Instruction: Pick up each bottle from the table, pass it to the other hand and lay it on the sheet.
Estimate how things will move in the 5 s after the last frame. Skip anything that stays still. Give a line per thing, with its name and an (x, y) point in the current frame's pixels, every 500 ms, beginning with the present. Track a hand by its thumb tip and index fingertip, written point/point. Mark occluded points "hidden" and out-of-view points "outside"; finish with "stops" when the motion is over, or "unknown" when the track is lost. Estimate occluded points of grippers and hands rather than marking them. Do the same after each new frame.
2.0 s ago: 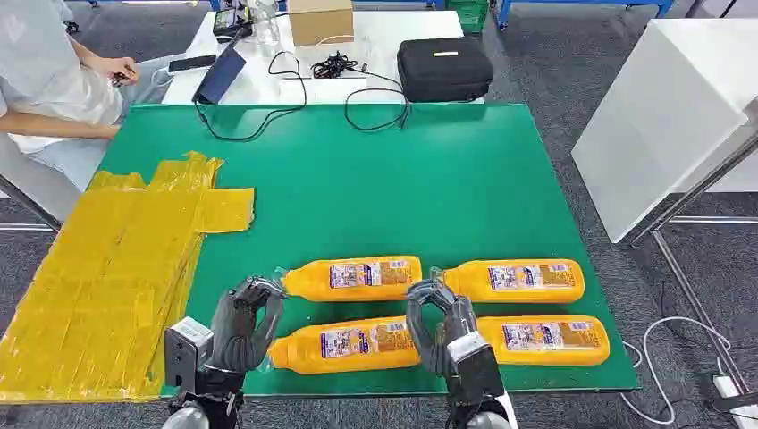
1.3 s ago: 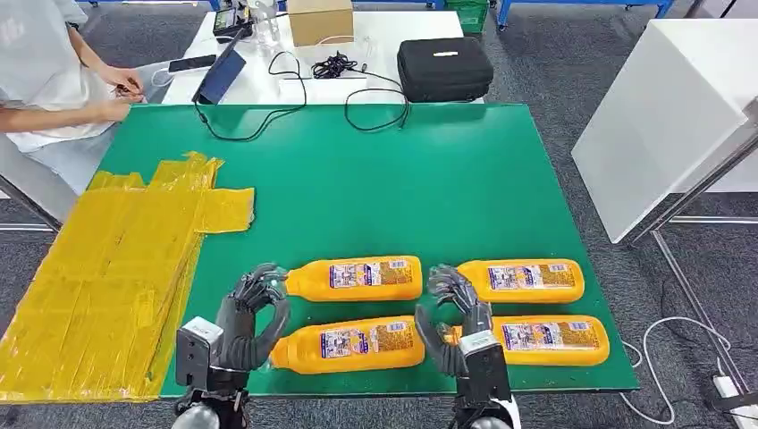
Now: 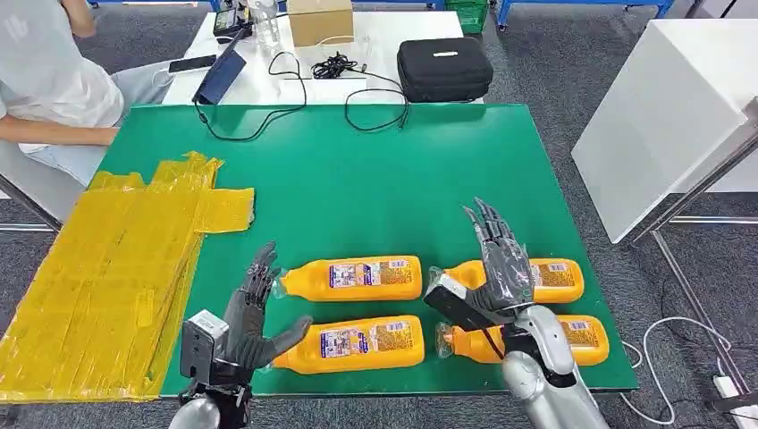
orange detergent bottle: (351, 279) (351, 279) (351, 279) (351, 279) (351, 279) (351, 278) (352, 274) (354, 269) (357, 264) (359, 255) (351, 217)
left robot hand: (309, 320)/(274, 244) (229, 250)/(174, 181) (227, 242)/(171, 175) (232, 237)/(177, 170) (238, 234)/(185, 171) (242, 232)/(189, 173) (246, 232)/(193, 173) (251, 231)/(200, 170) (255, 229)/(206, 166) (255, 232)/(206, 169) (264, 249)/(223, 182)
right robot hand: (434, 271)/(464, 209) (423, 268)/(434, 196) (396, 264)/(393, 191) (369, 266)/(358, 200) (358, 274)/(345, 215) (360, 284)/(348, 229) (370, 289)/(363, 234) (377, 290)/(371, 240) (380, 287)/(377, 243) (381, 282)/(386, 242) (367, 265)/(390, 212)

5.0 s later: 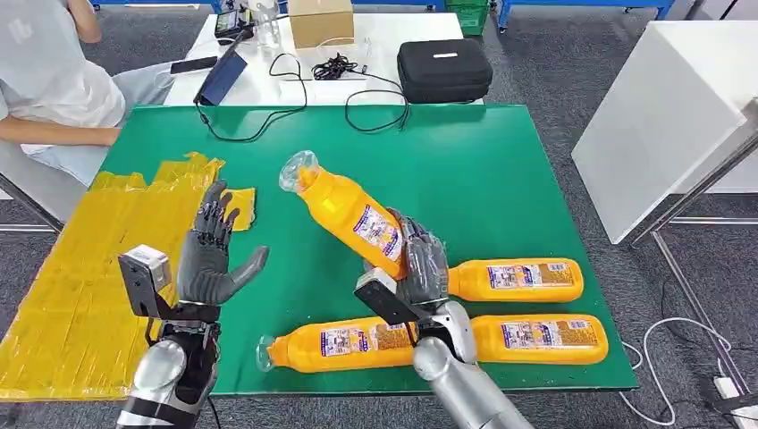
orange detergent bottle: (351, 217) (346, 213) (335, 214) (326, 214) (315, 220) (270, 243) (259, 237) (249, 231) (238, 225) (222, 231) (206, 237)
left robot hand: (264, 249)/(223, 182) (281, 243)/(256, 174) (283, 244)/(261, 178) (285, 244)/(265, 180) (288, 245)/(267, 180) (274, 250)/(261, 167) (267, 250)/(255, 175) (260, 250)/(249, 183) (253, 250)/(243, 191) (242, 247)/(233, 199) (231, 244)/(223, 207)
right robot hand: (367, 265)/(390, 212) (358, 260)/(384, 205) (352, 261)/(373, 204) (348, 262)/(365, 204) (341, 267)/(354, 209) (303, 288)/(309, 226) (310, 298)/(325, 226) (317, 309)/(342, 226) (323, 319)/(358, 226) (341, 318)/(375, 223) (358, 316)/(393, 219)
human hand on the left: (120, 128)/(122, 134) (127, 97)/(135, 103) (123, 62)/(132, 66) (118, 41)/(128, 44) (123, 115)/(129, 120) (130, 91)/(143, 96) stops
human hand on the right: outside (94, 8)/(105, 20) (106, 18)/(117, 28) (117, 28)/(127, 38) (116, 39)/(121, 51) (121, 52)/(129, 65) outside outside outside outside outside

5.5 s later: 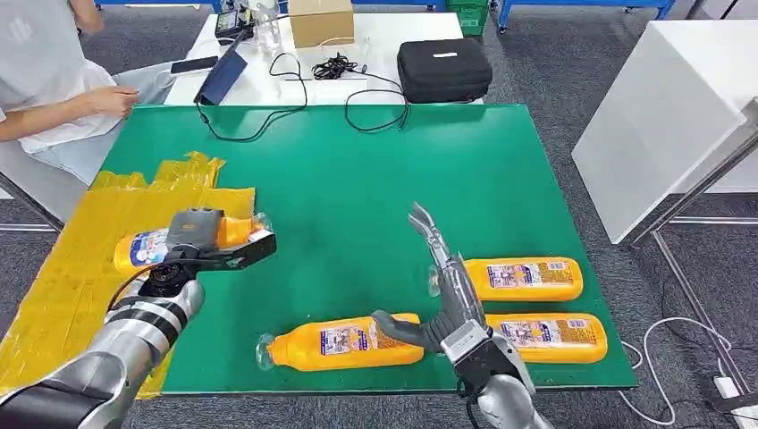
orange detergent bottle: (189, 243) (185, 241) (180, 238) (177, 240) (176, 248) stops
orange detergent bottle: (343, 342) (343, 342) (343, 342) (343, 340) (343, 333) (339, 319) (332, 315) (336, 316) (340, 302) (351, 270) (365, 245)
orange detergent bottle: (526, 338) (526, 338) (526, 338) (525, 336) (523, 331) (516, 318) (525, 350) (522, 338) stops
left robot hand: (220, 241)/(213, 214) (242, 241)/(227, 202) (263, 241)/(241, 190) (275, 253)/(249, 185) (271, 281)/(246, 193) (280, 288)/(253, 191) (281, 290)/(257, 192) (276, 289)/(252, 192) (281, 282)/(257, 187) (298, 286)/(274, 193) (305, 278)/(280, 192)
right robot hand: (375, 315)/(411, 216) (373, 328)/(392, 240) (371, 342)/(373, 264) (373, 348)/(370, 279) (383, 345)/(392, 282) (381, 329)/(392, 263) (354, 332)/(352, 263) (338, 346)/(332, 280) (354, 326)/(349, 274) (370, 298)/(375, 253) (377, 280)/(397, 233)
human hand on the left: (129, 89)/(141, 95) (129, 88)/(140, 94) (128, 87)/(140, 93) (128, 87)/(140, 93) (128, 88)/(140, 93) (129, 89)/(141, 95) (129, 87)/(141, 92) (128, 87)/(140, 92) (130, 89)/(142, 95) (129, 88)/(141, 94) (125, 74)/(136, 80)

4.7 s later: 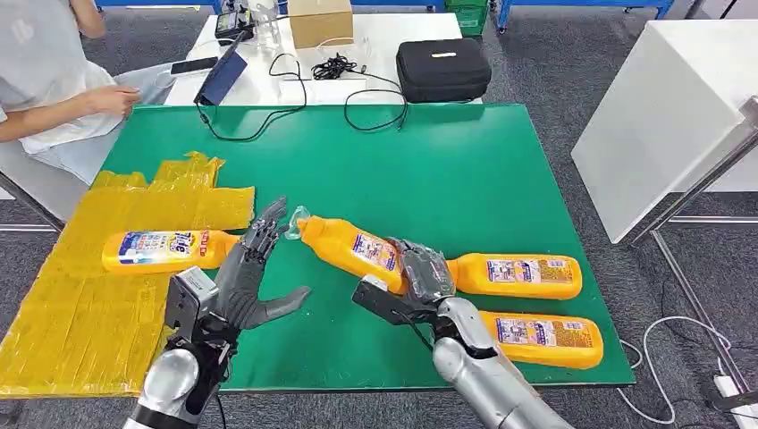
orange detergent bottle: (358, 252) (370, 239) (382, 226) (394, 213) (402, 185) (412, 169) (344, 192) (295, 211) (282, 218) (263, 219) (242, 213)
left robot hand: (308, 290)/(284, 199) (303, 269)/(276, 187) (298, 248)/(268, 175) (294, 228)/(261, 164) (302, 235)/(275, 164) (308, 239)/(283, 165) (313, 244)/(294, 161) (315, 247)/(299, 158) (314, 250)/(300, 158) (305, 245)/(292, 160) (282, 229)/(264, 164)
right robot hand: (375, 286)/(388, 241) (378, 276)/(403, 229) (380, 266)/(418, 217) (383, 256)/(434, 205) (393, 232)/(438, 181) (406, 215)/(450, 168) (358, 240)/(384, 180) (322, 261)/(335, 193) (313, 268)/(322, 198) (301, 274)/(312, 205) (292, 287)/(302, 211)
human hand on the left: (128, 87)/(140, 92) (123, 66)/(134, 72) (118, 46)/(129, 51) (114, 26)/(123, 30) (111, 41)/(121, 46) (119, 93)/(127, 98) (127, 107)/(139, 108) (129, 100)/(142, 101) (128, 97)/(139, 102) (137, 83)/(153, 89) (126, 67)/(139, 73)
human hand on the right: outside outside outside (103, 21)/(116, 28) (109, 32)/(121, 41) (111, 41)/(121, 52) (113, 43)/(122, 56) (115, 46)/(123, 59) (114, 48)/(124, 61) (104, 40)/(116, 53) (104, 36)/(116, 48)

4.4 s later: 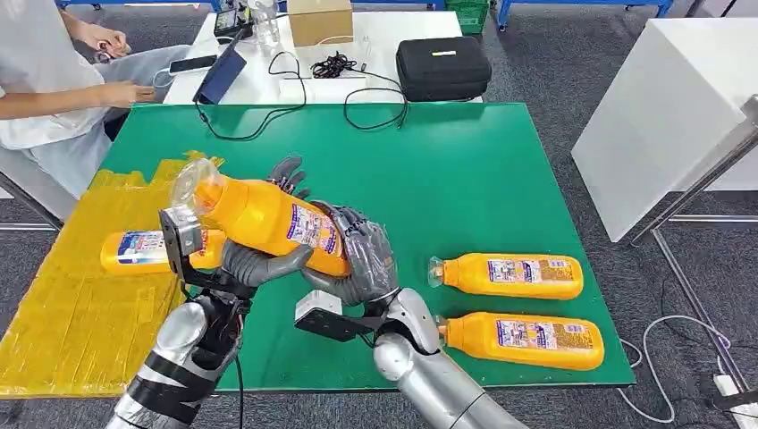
orange detergent bottle: (175, 250) (175, 250) (175, 250) (175, 223) (174, 154) (152, 89) stops
orange detergent bottle: (268, 220) (247, 214) (226, 208) (209, 199) (199, 188) (195, 185) (175, 179) (172, 193) (178, 215) (178, 229) (176, 239)
left robot hand: (309, 249)/(297, 159) (286, 232)/(270, 163) (264, 215)/(242, 168) (238, 211)/(215, 165) (208, 225)/(189, 152) (201, 220)/(186, 148) (195, 211)/(193, 146) (196, 205)/(190, 163) (202, 221)/(195, 190) (208, 207)/(188, 172) (213, 185)/(177, 142)
right robot hand: (303, 271)/(314, 204) (294, 285)/(304, 210) (285, 298)/(294, 217) (303, 294)/(329, 206) (360, 264)/(434, 169) (374, 263)/(452, 168) (394, 267)/(477, 173) (412, 263)/(490, 174) (410, 266)/(479, 178) (414, 269)/(468, 183) (420, 273)/(457, 189)
human hand on the left: (140, 87)/(155, 92) (128, 71)/(142, 76) (117, 55)/(129, 61) (114, 77)/(121, 87) (124, 155)/(122, 177) (161, 123)/(180, 136) (121, 101)/(129, 108) (105, 86)/(114, 98) (111, 93)/(120, 106) (115, 133)/(120, 150) (117, 180)/(117, 201)
human hand on the right: (104, 40)/(116, 53) (104, 37)/(116, 49) (104, 34)/(116, 45) (105, 35)/(116, 46) (107, 41)/(116, 53) (89, 11)/(100, 17) (86, 6)/(97, 12) (99, 30)/(109, 41) (99, 35)/(109, 49) (97, 38)/(106, 52) (95, 42)/(104, 55)

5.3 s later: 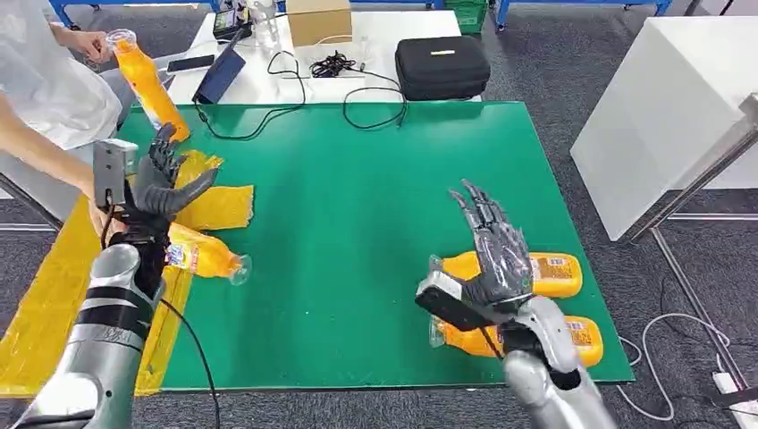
orange detergent bottle: (174, 245) (133, 152) (110, 94) (111, 92) (111, 92) (108, 100) (108, 91) stops
orange detergent bottle: (508, 275) (508, 275) (508, 275) (509, 275) (509, 275) (500, 257) (475, 213) (521, 185) (442, 184) (340, 211) (288, 230)
left robot hand: (216, 172)/(171, 124) (224, 191)/(183, 136) (232, 203)/(192, 144) (237, 205)/(197, 146) (245, 204)/(205, 146) (256, 206)/(217, 150) (255, 220)/(217, 165) (289, 239)/(268, 162) (302, 251)/(289, 159) (309, 256)/(304, 151) (308, 254)/(302, 151)
right robot hand: (424, 275)/(451, 192) (474, 266)/(491, 205) (503, 267)/(513, 220) (509, 283)/(513, 238) (521, 296)/(521, 249) (516, 283)/(516, 242) (486, 252)/(503, 203) (473, 225)/(529, 201) (412, 231)/(463, 196) (340, 260)/(363, 202) (302, 277)/(309, 211)
human hand on the left: (118, 207)/(115, 232) (121, 158)/(127, 175) (97, 91)/(108, 103) (70, 50)/(82, 59) (72, 50)/(84, 57) (69, 62)/(79, 70) (66, 52)/(78, 60) stops
human hand on the right: (94, 44)/(103, 57) (100, 36)/(110, 49) (104, 24)/(116, 35) (101, 17)/(113, 27) outside outside outside outside outside outside outside

